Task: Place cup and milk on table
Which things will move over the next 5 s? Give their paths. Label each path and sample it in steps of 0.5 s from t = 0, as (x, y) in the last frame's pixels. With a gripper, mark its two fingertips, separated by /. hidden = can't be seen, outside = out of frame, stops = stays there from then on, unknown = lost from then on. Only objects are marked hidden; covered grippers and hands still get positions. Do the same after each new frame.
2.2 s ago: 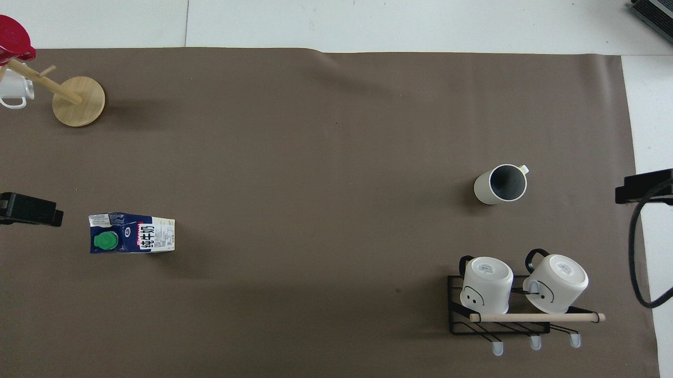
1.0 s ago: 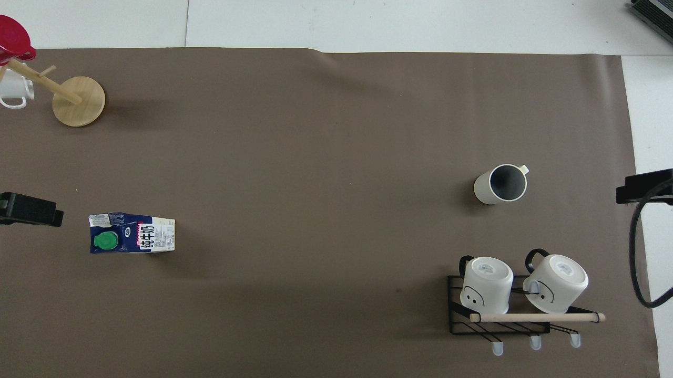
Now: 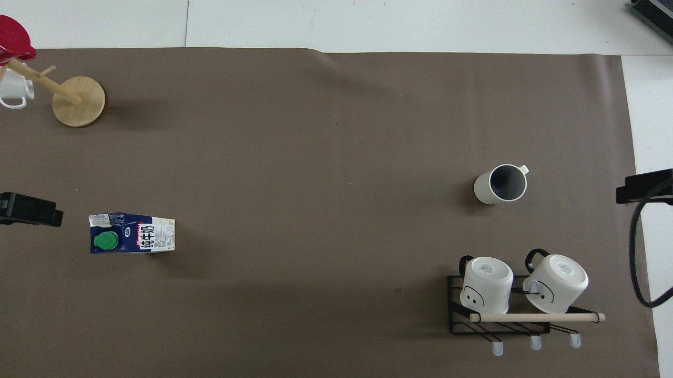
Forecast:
robot's left gripper: (54, 218)/outside (54, 218)/outside (52, 218)/outside (49, 218)/outside (59, 209)/outside (61, 206)/(1, 206) (64, 206)/(5, 206) (64, 206)/(5, 205) (64, 206)/(4, 205) (67, 207)/(7, 206) (93, 223)/(38, 221)
robot's right gripper: outside/(624, 197) outside/(619, 193) (650, 183)/(589, 178) (582, 171)/(530, 170) (532, 171)/(489, 171) (511, 181)/(472, 182) (505, 185)/(474, 186) (489, 186)/(488, 186) (491, 178)/(489, 178) (475, 172)/(474, 172) (417, 187)/(415, 187)

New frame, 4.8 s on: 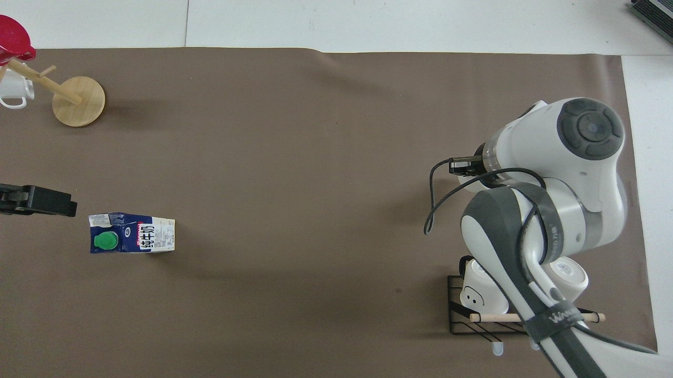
robot's left gripper: (83, 212)/(27, 211) (95, 231)/(40, 229) (97, 238)/(44, 236) (101, 235)/(48, 236) (109, 229)/(58, 230) (116, 223)/(67, 225) (124, 225)/(76, 226) (130, 227)/(83, 228) (134, 229)/(88, 230) (136, 232)/(93, 233) (134, 232)/(98, 233)
robot's right gripper: (443, 180)/(441, 180) (389, 197)/(387, 197) (347, 209)/(345, 208) (341, 215)/(340, 215) (343, 216)/(340, 216) (354, 210)/(326, 208) (398, 199)/(350, 195) (462, 170)/(413, 163) (558, 159)/(504, 152) (646, 182)/(589, 174) outside/(637, 200)

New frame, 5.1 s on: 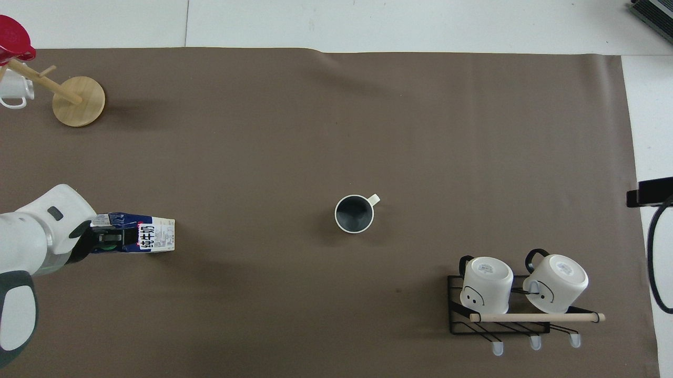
blue milk carton: (131, 233) (133, 232) (151, 228) (210, 221) (247, 215) (267, 217) (276, 211) (289, 209) stops
robot's left gripper: (133, 232)/(99, 233) (129, 232)/(99, 233) (148, 227)/(120, 228) (205, 218)/(176, 220) (249, 212)/(221, 215) (270, 211)/(243, 214) (288, 207)/(262, 212) (292, 206)/(266, 211) (293, 206)/(266, 211) (296, 206)/(264, 212) (304, 206)/(260, 213)

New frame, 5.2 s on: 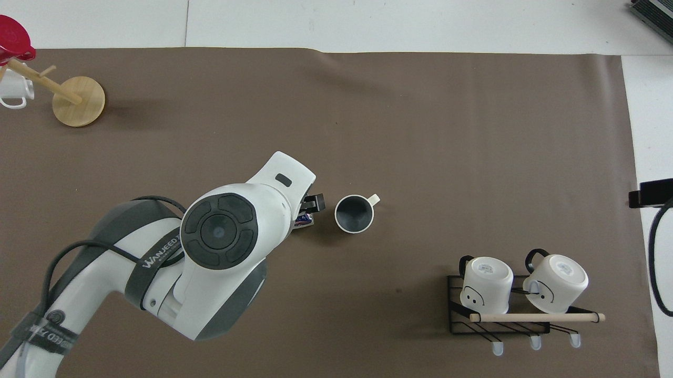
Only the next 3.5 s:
robot's left gripper: (306, 202)/(261, 211) (296, 200)/(248, 211) (231, 184)/(176, 192) (120, 188)/(55, 196) (71, 190)/(3, 194) (42, 189)/outside (39, 195)/outside (51, 192)/outside

